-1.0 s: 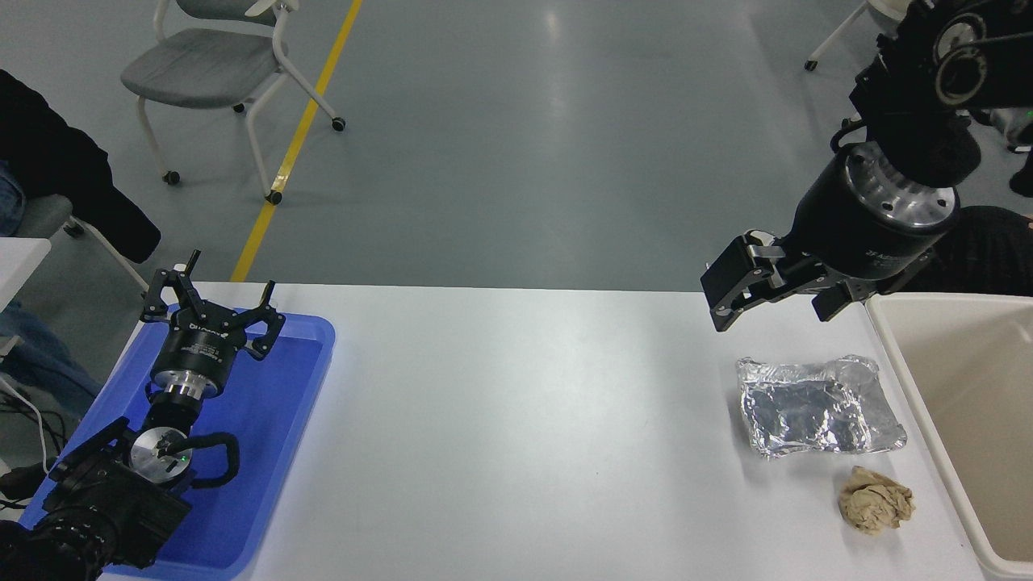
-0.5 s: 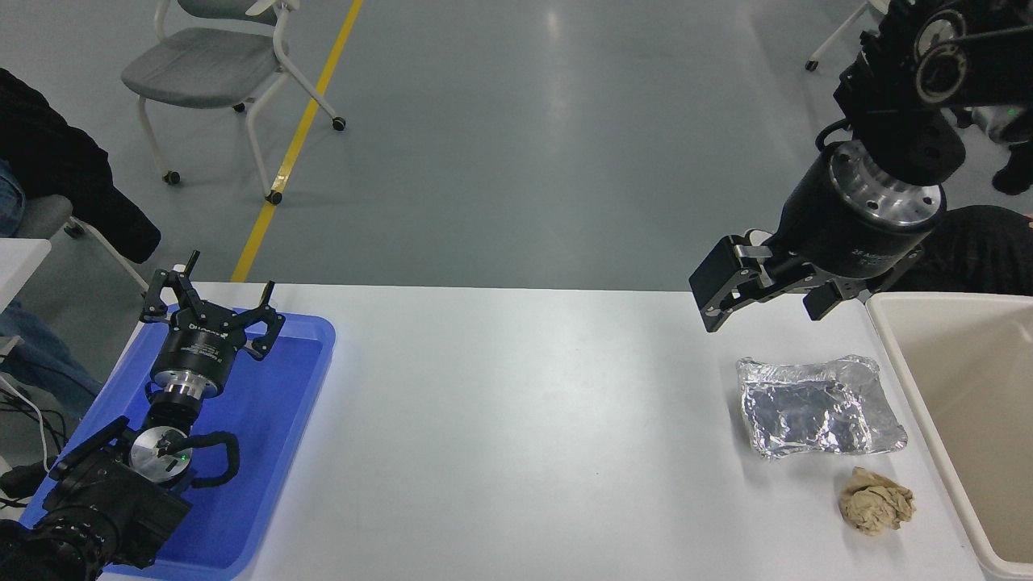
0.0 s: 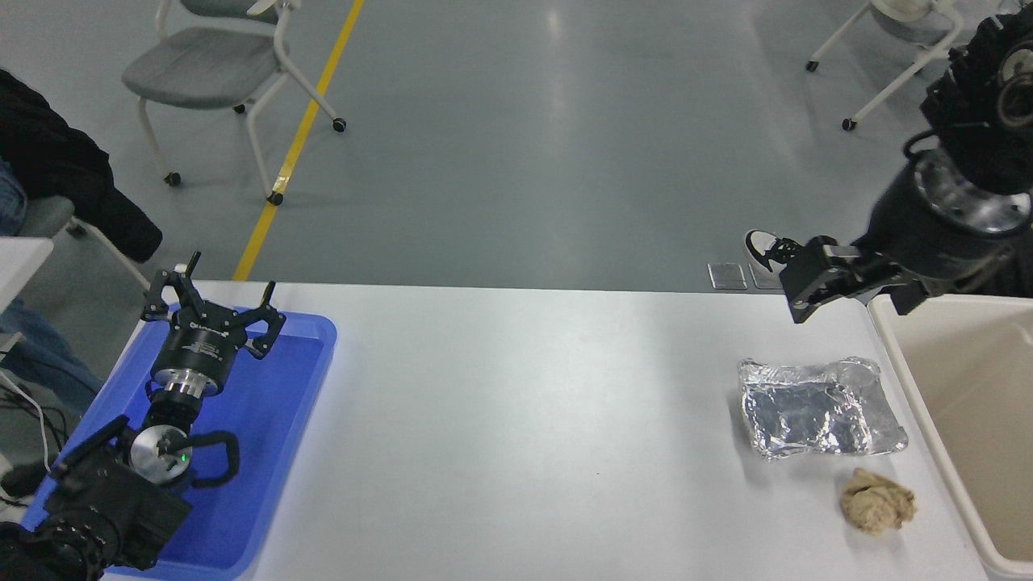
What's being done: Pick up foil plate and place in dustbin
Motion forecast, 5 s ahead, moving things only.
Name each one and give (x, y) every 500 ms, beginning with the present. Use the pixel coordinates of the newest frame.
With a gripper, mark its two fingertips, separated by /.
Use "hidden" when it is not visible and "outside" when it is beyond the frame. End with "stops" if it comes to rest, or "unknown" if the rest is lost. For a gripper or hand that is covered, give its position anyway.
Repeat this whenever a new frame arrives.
silver foil tray: (818, 407) (818, 407) (818, 407) (818, 407) (818, 407) (802, 391) (799, 377) (835, 338) (867, 303) (920, 280) (1027, 316)
robot's right gripper: (846, 309)/(943, 304) (926, 336)/(1014, 337) (906, 365)/(985, 370) (870, 398)/(940, 407) (876, 408)/(891, 411) (875, 413)/(875, 413) (864, 395)/(864, 395) (926, 307)/(926, 307) (947, 259)/(947, 259) outside outside

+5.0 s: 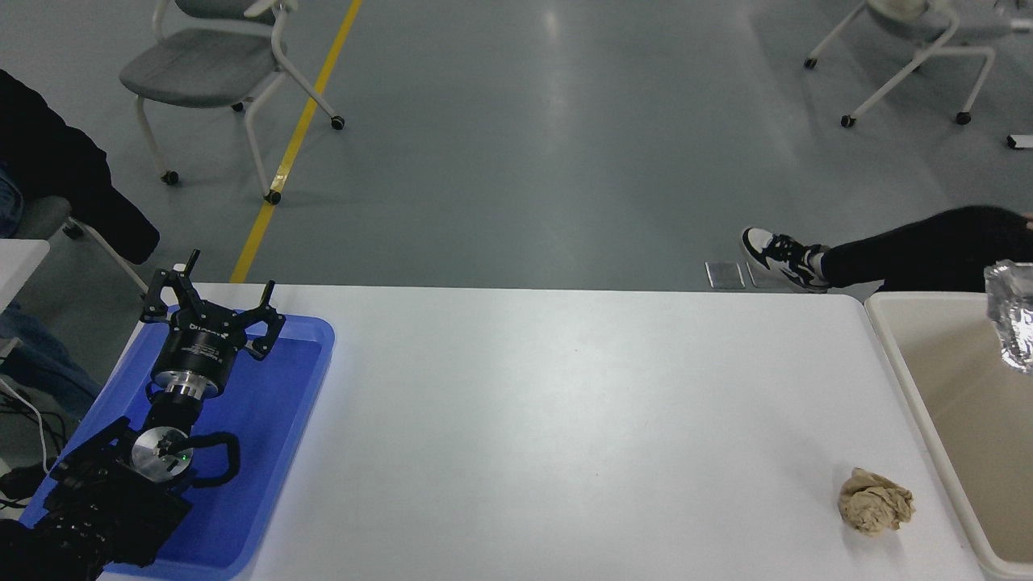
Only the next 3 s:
silver foil tray: (1027, 315) (1027, 369) (1004, 385) (1001, 448) hidden hidden hidden
robot's right gripper: outside outside outside outside (1018, 366)/outside (849, 300)/(923, 317) (765, 304)/(846, 299)

